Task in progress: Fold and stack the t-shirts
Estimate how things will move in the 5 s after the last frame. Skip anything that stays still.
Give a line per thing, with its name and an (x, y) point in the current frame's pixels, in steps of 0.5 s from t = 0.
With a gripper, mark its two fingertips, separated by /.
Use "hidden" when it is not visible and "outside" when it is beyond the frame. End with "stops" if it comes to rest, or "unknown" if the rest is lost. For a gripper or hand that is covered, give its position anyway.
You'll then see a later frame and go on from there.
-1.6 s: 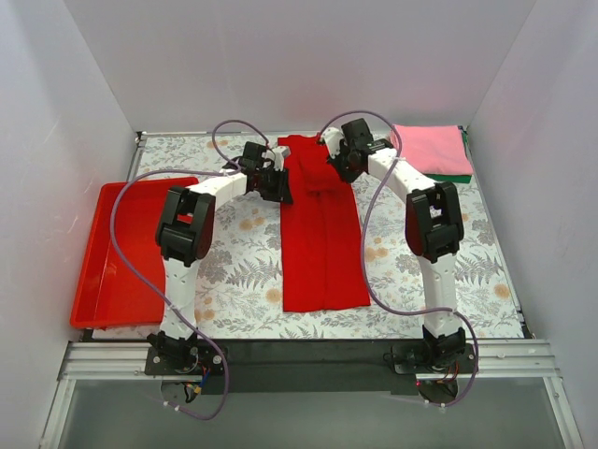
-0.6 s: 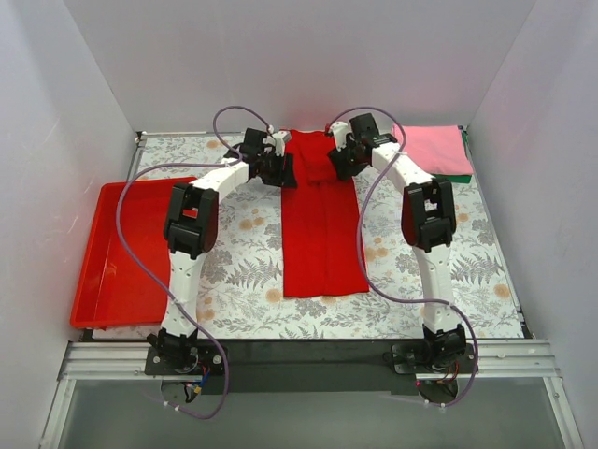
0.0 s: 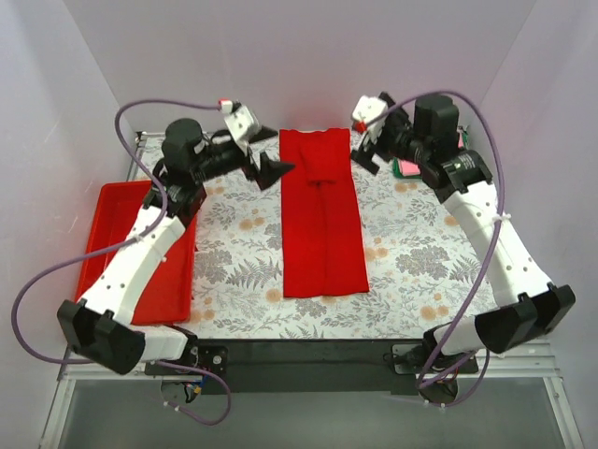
red t-shirt: (320, 216) (320, 216) (320, 216) (320, 216) (320, 224) (319, 220) (318, 209) (318, 204) (318, 198) stops
robot's left gripper: (278, 134)/(296, 164) (290, 283)/(292, 308) (295, 284)/(297, 302) (295, 292)/(295, 300) (294, 301)/(294, 303) (292, 287)/(293, 289) (289, 231)/(290, 232) (289, 200)/(289, 202) (288, 198)/(288, 199) (282, 185)/(287, 194) (303, 230)/(307, 233)
robot's right gripper: (351, 150)/(369, 116) (357, 298)/(353, 272) (358, 295)/(356, 283) (353, 286)/(353, 283) (354, 298)/(354, 298) (354, 292)/(354, 292) (352, 236)/(352, 236) (348, 204)/(348, 204) (346, 198)/(346, 198) (352, 182)/(354, 176) (335, 233)/(336, 232)

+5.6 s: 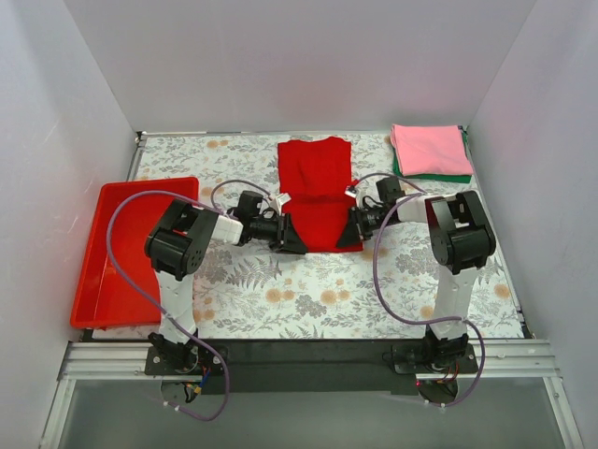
red t-shirt: (318, 196) (318, 196) (318, 196) (318, 196) (317, 190) (316, 183) (315, 184) (312, 209) (308, 235) (304, 245) (304, 249)
robot's left gripper: (304, 252)/(308, 250) (298, 249)/(302, 246) (285, 223)/(290, 232) (293, 241)/(295, 253) (292, 246)/(293, 256) (292, 241)/(292, 243) (294, 222)/(294, 224) (289, 268)/(289, 270) (278, 225)/(278, 226) (268, 214)/(269, 215) (267, 217)/(267, 218)
robot's right gripper: (336, 245)/(337, 245) (349, 243)/(350, 243) (357, 226)/(360, 218) (352, 248)/(353, 239) (353, 252)/(353, 245) (354, 242)/(354, 242) (358, 215)/(358, 215) (365, 262)/(365, 262) (346, 221)/(346, 221) (333, 207)/(333, 207) (329, 209)/(329, 209)

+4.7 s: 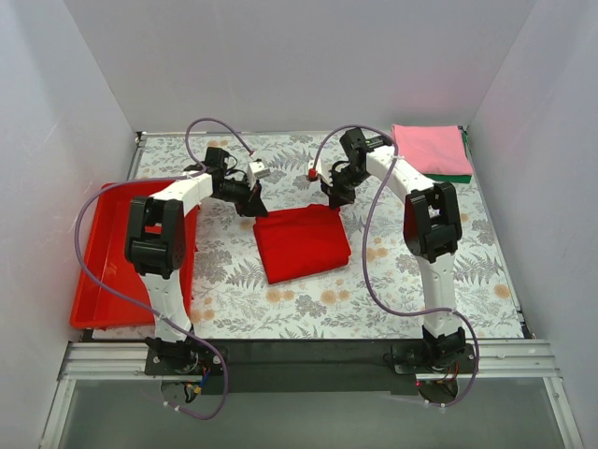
red t-shirt: (302, 242) (306, 255) (307, 262) (301, 259) (299, 255) (299, 254) (302, 255) (308, 252) (310, 249) (310, 244) (311, 242)
robot's left gripper: (268, 214)/(268, 215) (271, 225)/(271, 226) (273, 227)/(274, 228) (264, 233)/(264, 233) (265, 226)/(266, 228) (266, 208)/(273, 210) (281, 286)/(288, 281) (285, 268)/(290, 265) (288, 230)/(292, 227) (284, 210)/(289, 208) (337, 238)/(343, 253)
robot's right gripper: (331, 208)/(331, 208) (332, 227)/(332, 227) (336, 222)/(336, 222) (326, 227)/(326, 227) (326, 223)/(330, 213) (330, 219)/(335, 215) (321, 275)/(325, 276) (332, 266)/(335, 268) (326, 224)/(329, 223) (326, 208)/(332, 207) (373, 209)/(384, 212)

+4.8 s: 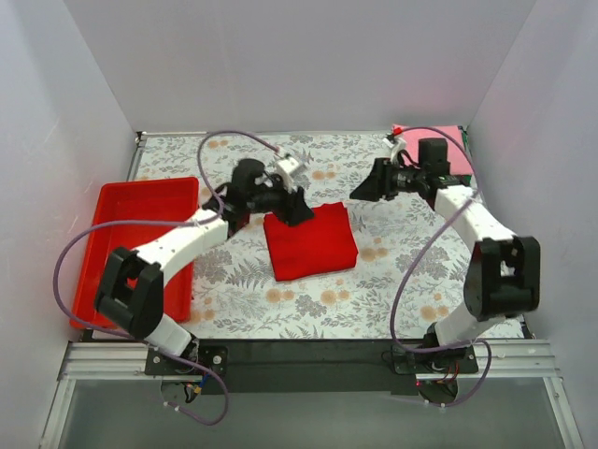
red t-shirt: (310, 242) (312, 241) (313, 240) (315, 243) (316, 244) (316, 238) (341, 201) (372, 160) (384, 142) (387, 133) (392, 129)
robot's left gripper: (306, 206)/(315, 215) (343, 263)/(347, 278) (350, 264)/(350, 265) (353, 257)/(353, 258) (352, 260)/(353, 261) (348, 254)/(351, 262) (313, 236)/(323, 251) (295, 249)/(307, 264) stops
robot's right gripper: (350, 195)/(359, 193) (382, 229)/(394, 236) (379, 240)/(389, 249) (358, 238)/(368, 251) (342, 233)/(350, 245) (340, 235)/(340, 235) (365, 171)/(365, 171) (388, 146)/(388, 146) (396, 126)/(396, 126) (398, 118)/(398, 118) (401, 112)/(401, 112)

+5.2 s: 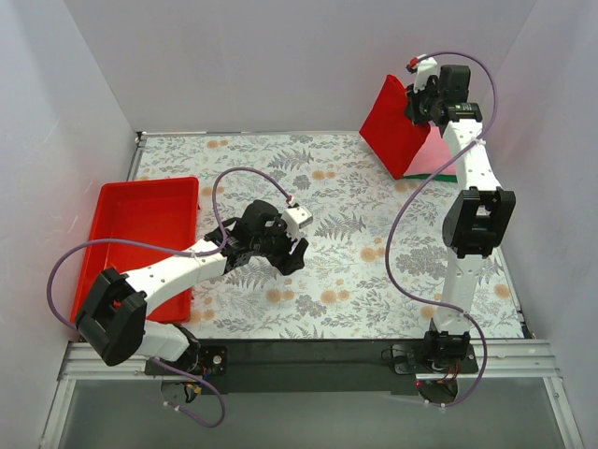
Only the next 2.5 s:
red t-shirt: (394, 128) (415, 130) (426, 142) (431, 147) stops
robot's left gripper: (292, 250)/(304, 265) (290, 253)/(303, 268) (294, 254)/(306, 268) (293, 247)/(306, 259) (275, 206)/(294, 214) (244, 198)/(267, 200)
robot's right gripper: (408, 112)/(408, 112) (435, 113)/(435, 113) (451, 132)/(451, 132) (453, 141)/(472, 134) (469, 109)/(500, 99) (409, 194)/(433, 186)

